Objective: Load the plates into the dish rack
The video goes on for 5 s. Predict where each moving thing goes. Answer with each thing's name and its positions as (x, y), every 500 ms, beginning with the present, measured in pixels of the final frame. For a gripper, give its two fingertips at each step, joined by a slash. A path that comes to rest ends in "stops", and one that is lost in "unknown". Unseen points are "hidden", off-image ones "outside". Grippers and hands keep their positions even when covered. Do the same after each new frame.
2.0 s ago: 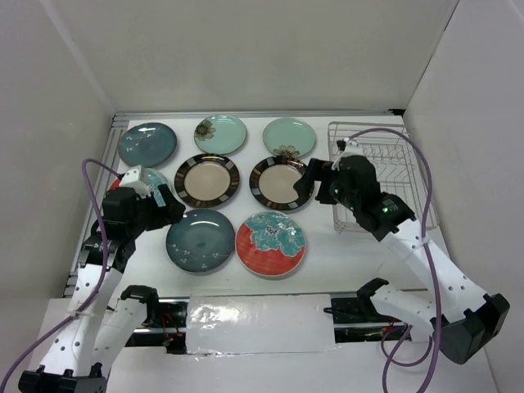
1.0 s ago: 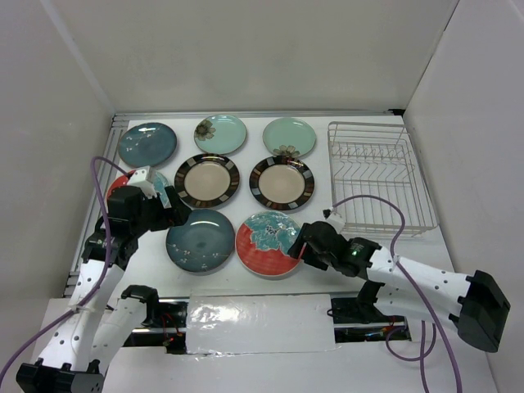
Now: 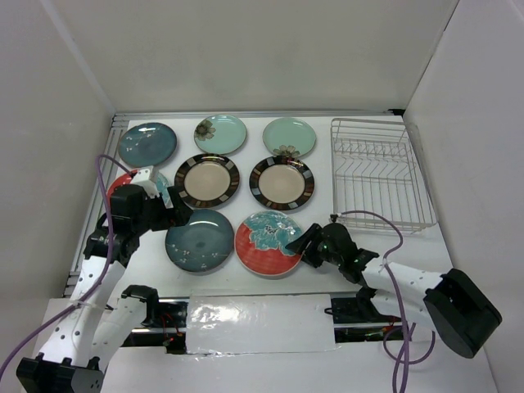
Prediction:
red and teal flower plate: (269, 243) (269, 239) (269, 210) (323, 130) hidden (406, 126) (419, 130) (425, 132) (423, 138) (418, 143) (412, 150)
robot's right gripper: (287, 247)/(295, 254) (292, 244)/(292, 244) (289, 208)/(289, 208) (351, 132)/(352, 132) (387, 104)/(388, 104) (425, 123)/(426, 123) (437, 132)/(437, 132) (445, 130)/(446, 130) (442, 136)/(443, 136) (438, 140)/(438, 140) (429, 148)/(430, 148)

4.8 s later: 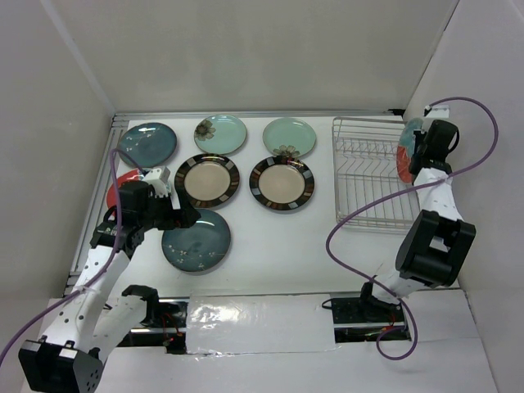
dark blue plate: (196, 240) (196, 240) (196, 240) (196, 240) (196, 240) (200, 238) (229, 213) (331, 168) (410, 131) (414, 133) (416, 141)
robot's right gripper: (430, 148)/(430, 148) (421, 129)/(440, 132) (321, 119)/(344, 119) (230, 228)/(249, 228) (218, 236)/(232, 239) (219, 242)/(219, 242) (250, 204)/(250, 204) (370, 118)/(370, 118) (428, 141)/(428, 141) (431, 133)/(431, 133) (434, 147)/(434, 147)

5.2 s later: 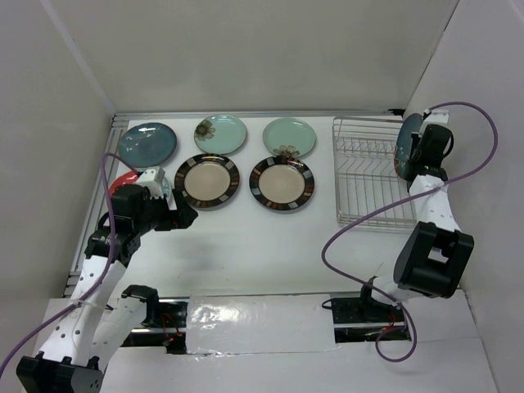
beige plate with dark striped rim: (207, 180) (207, 180) (207, 180) (207, 180) (207, 180) (206, 181) (203, 185) (217, 184) (232, 179) (255, 172) (332, 134)
robot's left gripper: (172, 213)/(197, 212) (174, 215)/(198, 213) (184, 220)/(205, 212) (192, 226)/(204, 208) (199, 210)/(202, 194) (200, 197)/(201, 196) (190, 209)/(190, 207) (201, 207)/(202, 206) (213, 202)/(213, 201) (216, 200)/(222, 192) (194, 198)/(214, 190)
robot's right gripper: (427, 152)/(428, 152) (409, 144)/(423, 146) (338, 119)/(359, 122) (294, 161)/(312, 164) (293, 167)/(310, 170) (294, 175)/(311, 177) (271, 183)/(288, 183) (257, 186)/(274, 186) (251, 184)/(264, 185) (261, 174)/(263, 174) (346, 130)/(349, 130)

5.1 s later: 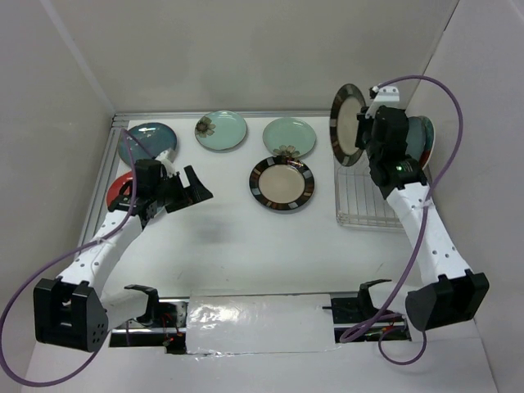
beige plate with dark striped rim: (349, 125) (396, 123) (401, 136) (402, 136) (405, 131) (399, 143) stops
beige plate with dark striped rim: (282, 183) (282, 183) (282, 183) (282, 183) (282, 183) (282, 183) (282, 183) (282, 183) (283, 183) (270, 194) (260, 198)
robot's left gripper: (191, 202)/(212, 194) (188, 208)/(209, 202) (189, 210)/(211, 203) (191, 211)/(212, 205) (192, 211)/(213, 205) (195, 210)/(216, 204) (213, 207)/(230, 200) (238, 206)/(252, 196) (261, 195)/(268, 187) (252, 202)/(253, 201) (230, 197)/(231, 196)
robot's right gripper: (363, 125)/(367, 125) (419, 124)/(423, 124) (411, 137)/(415, 137) (412, 136)/(416, 136) (420, 128)/(424, 128) (409, 141)/(412, 141) (400, 139)/(417, 141) (378, 113)/(407, 117) (345, 139)/(371, 141) (320, 155)/(344, 155) (296, 172)/(313, 171)

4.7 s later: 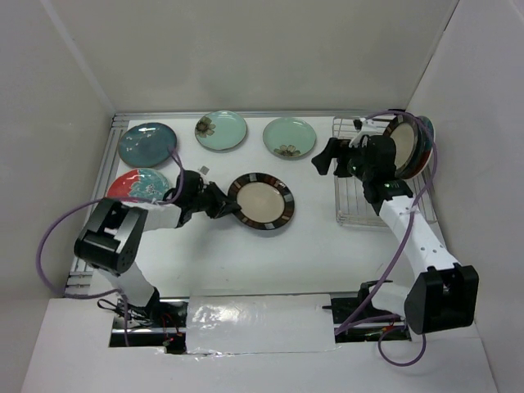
beige plate with dark striped rim: (261, 201) (260, 195) (264, 182) (289, 146) (354, 136) (400, 132) (392, 140) (387, 144) stops
red and teal flower plate: (139, 196) (139, 196) (139, 196) (139, 196) (139, 196) (139, 196) (139, 196) (139, 196) (139, 196) (160, 198) (202, 203)
robot's left gripper: (239, 207)/(240, 206) (229, 192)/(230, 191) (230, 195)/(231, 195) (208, 188)/(225, 183) (190, 201)/(211, 193) (190, 202)/(211, 194) (189, 203)/(210, 195) (167, 197)/(189, 186) (155, 202)/(177, 191) (170, 198)/(192, 188) (224, 206)/(245, 202)
robot's right gripper: (313, 160)/(336, 159) (287, 176)/(302, 176) (274, 185)/(274, 185) (302, 145)/(304, 144) (389, 114)/(393, 114) (413, 135)/(416, 135) (404, 140)/(407, 140) (391, 127)/(411, 130) (349, 114)/(370, 114) (306, 128)/(325, 126) (294, 139)/(312, 137)

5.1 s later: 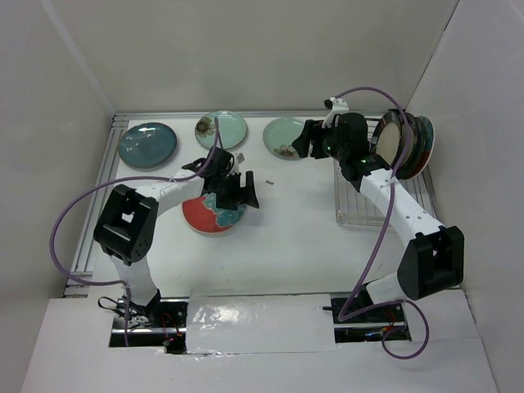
red and teal flower plate: (214, 205) (217, 205) (216, 205) (212, 206) (214, 196) (299, 115) (366, 131) (382, 131) (381, 134) (377, 139) (377, 142)
robot's left gripper: (236, 208)/(257, 205) (192, 189)/(214, 183) (169, 211)/(194, 205) (164, 217)/(189, 211) (163, 216)/(189, 210) (163, 215)/(189, 210) (165, 214)/(191, 209) (166, 214)/(191, 209) (166, 215)/(192, 210) stops
robot's right gripper: (293, 143)/(310, 141) (268, 176)/(282, 176) (247, 205)/(260, 210) (233, 207)/(236, 209) (235, 195)/(235, 195) (319, 118)/(319, 118) (389, 135)/(390, 135) (400, 135)/(401, 135) (396, 136)/(397, 136) (391, 138)/(391, 138) (375, 130)/(391, 131)

